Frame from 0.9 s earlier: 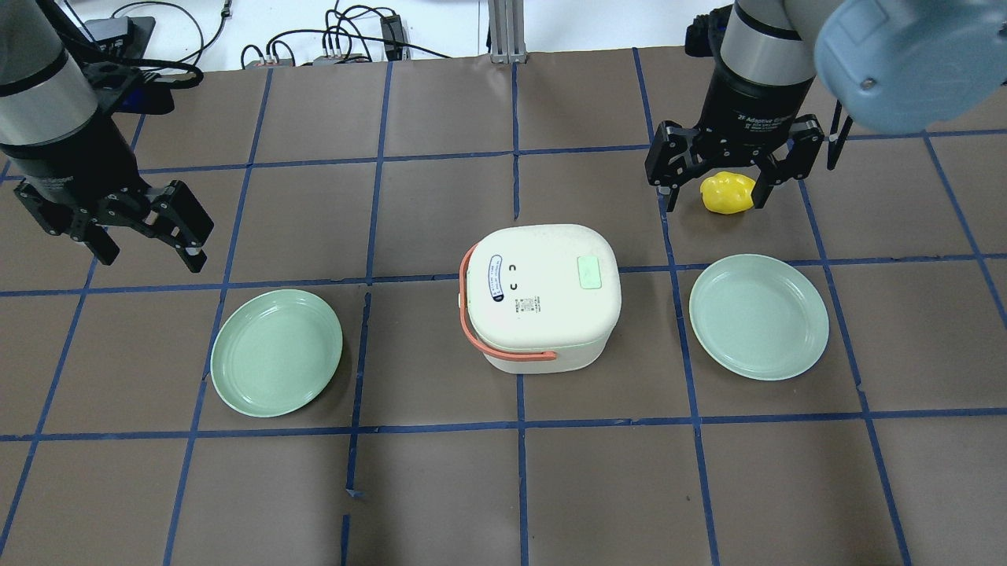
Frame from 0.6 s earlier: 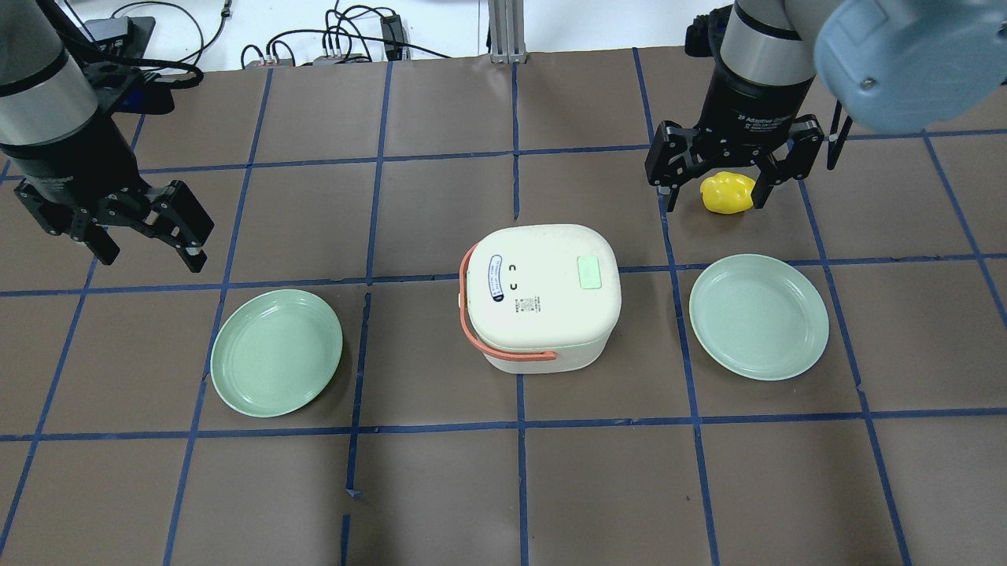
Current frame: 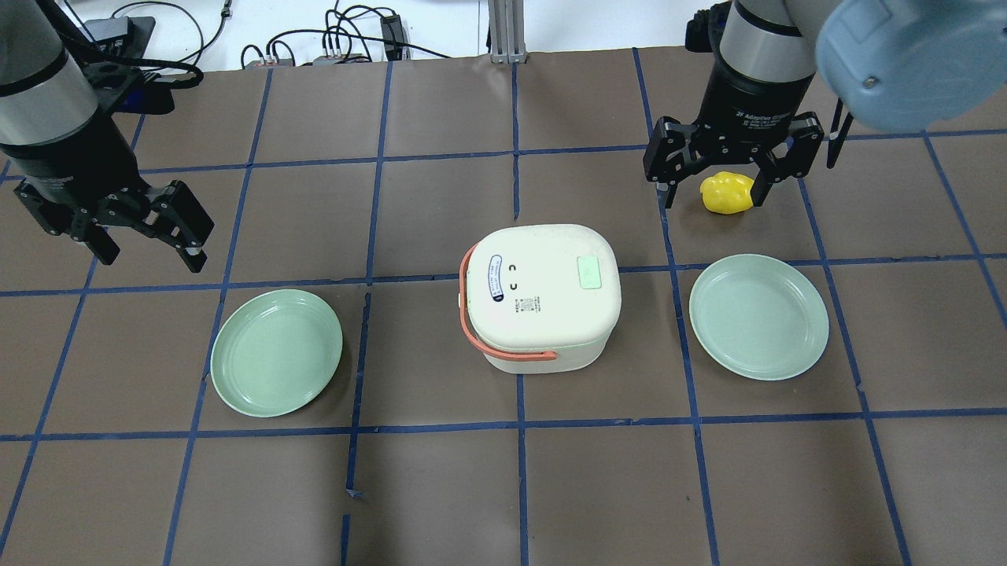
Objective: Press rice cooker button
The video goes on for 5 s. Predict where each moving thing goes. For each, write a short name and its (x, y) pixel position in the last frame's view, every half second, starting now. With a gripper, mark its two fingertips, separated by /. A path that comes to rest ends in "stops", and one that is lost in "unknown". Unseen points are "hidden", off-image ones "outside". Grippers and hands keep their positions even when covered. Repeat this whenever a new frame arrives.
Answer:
robot's right gripper: (668, 201)/(750, 200) (604, 206)/(683, 209) (571, 236)/(615, 240) (582, 251)/(583, 251) (585, 265)/(586, 265) (586, 267)/(587, 267) (593, 232)/(607, 233) (635, 154)/(713, 155) (678, 144)/(762, 142) (676, 152)/(759, 149) (675, 156)/(757, 153)

